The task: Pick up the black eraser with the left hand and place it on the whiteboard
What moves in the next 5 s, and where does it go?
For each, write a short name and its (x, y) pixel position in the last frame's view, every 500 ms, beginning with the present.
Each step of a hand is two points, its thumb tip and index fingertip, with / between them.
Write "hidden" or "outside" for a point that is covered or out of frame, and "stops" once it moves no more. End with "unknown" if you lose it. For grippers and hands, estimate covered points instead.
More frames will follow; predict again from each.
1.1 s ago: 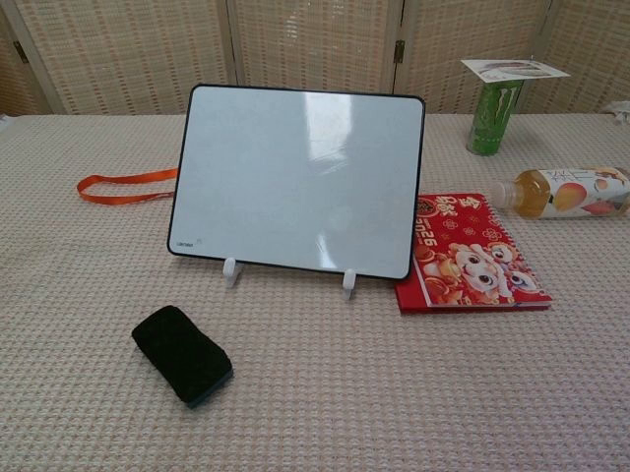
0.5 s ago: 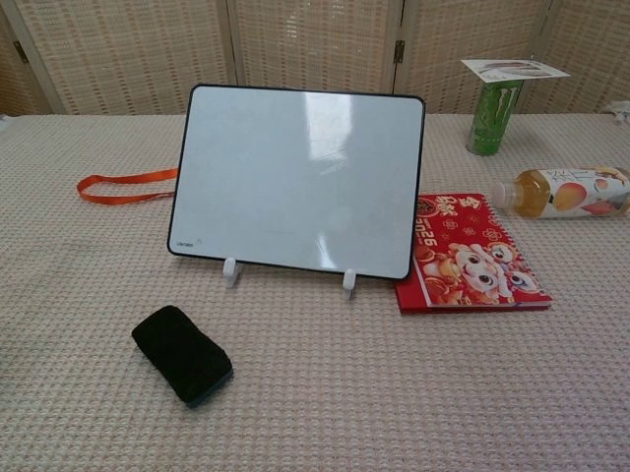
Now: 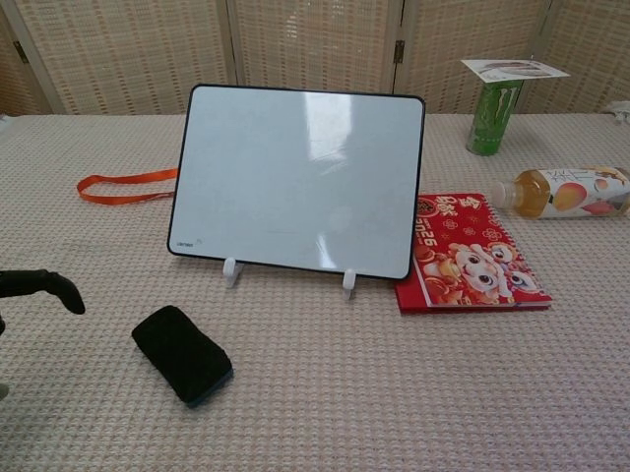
black eraser: (182, 356) (182, 356) (182, 356) (182, 356) (179, 358) (178, 321) (197, 226) (254, 165) (298, 169) (291, 178) (285, 174)
left robot hand: (5, 390)/(80, 310) (93, 377)/(159, 311) (141, 371)/(201, 321) (152, 372)/(210, 323) (153, 371)/(203, 330) (155, 332)/(194, 296) (179, 243)/(207, 198) (241, 186)/(257, 135) (285, 187)/(302, 141) (281, 196)/(298, 148) (275, 197)/(299, 118)

